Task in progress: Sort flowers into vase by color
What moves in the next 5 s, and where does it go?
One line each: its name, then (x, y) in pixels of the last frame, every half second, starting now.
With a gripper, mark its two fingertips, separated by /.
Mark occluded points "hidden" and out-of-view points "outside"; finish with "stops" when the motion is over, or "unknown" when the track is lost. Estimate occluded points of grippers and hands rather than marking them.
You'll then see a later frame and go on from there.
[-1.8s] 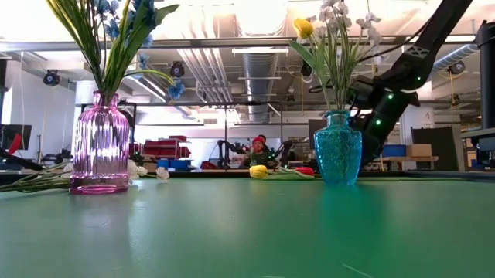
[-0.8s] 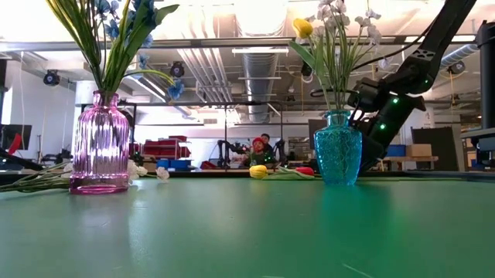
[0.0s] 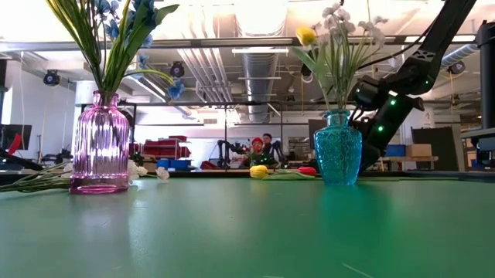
red tulip: (362, 176) (362, 176) (362, 176) (362, 176) (362, 164) (364, 144) (368, 126) (365, 91) (361, 71) (357, 54) (364, 34)
white flower bunch: (346, 59) (346, 59) (346, 59) (346, 58) (346, 58) (345, 56) (349, 55) (334, 54) (323, 58) (318, 63) (317, 64)
yellow tulip: (318, 71) (317, 71) (317, 71) (317, 69) (317, 69) (317, 69) (319, 72) (321, 73) (328, 73) (334, 74) (334, 74)
robot's right gripper: (348, 176)/(351, 174) (345, 175)/(349, 172) (343, 177)/(346, 173) (343, 182)/(345, 179) (344, 175)/(344, 175) (342, 139)/(342, 139) (348, 120)/(348, 120) (346, 82)/(346, 82) (345, 66)/(345, 66) (344, 50)/(344, 50) (345, 15)/(345, 15)

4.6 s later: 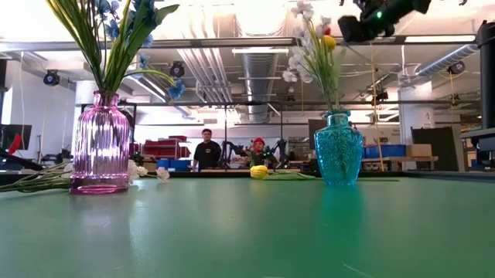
red tulip: (357, 50) (366, 30) (375, 10) (397, 0) hidden hidden (416, 2) (392, 3) (362, 4) (352, 4) (321, 8)
robot's right gripper: (343, 42)/(343, 42) (342, 4)/(342, 4) outside outside outside outside outside outside outside outside outside

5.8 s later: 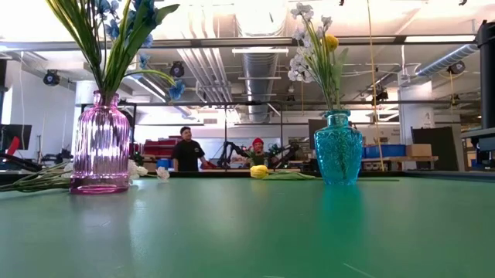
red tulip: hidden hidden hidden hidden hidden (104, 4) (105, 7) (107, 9) (110, 12) stops

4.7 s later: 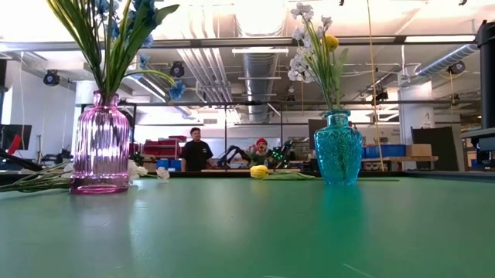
red tulip: (110, 14) (110, 14) (110, 14) (110, 15) (112, 18) (112, 24) (111, 30) (108, 39) stops

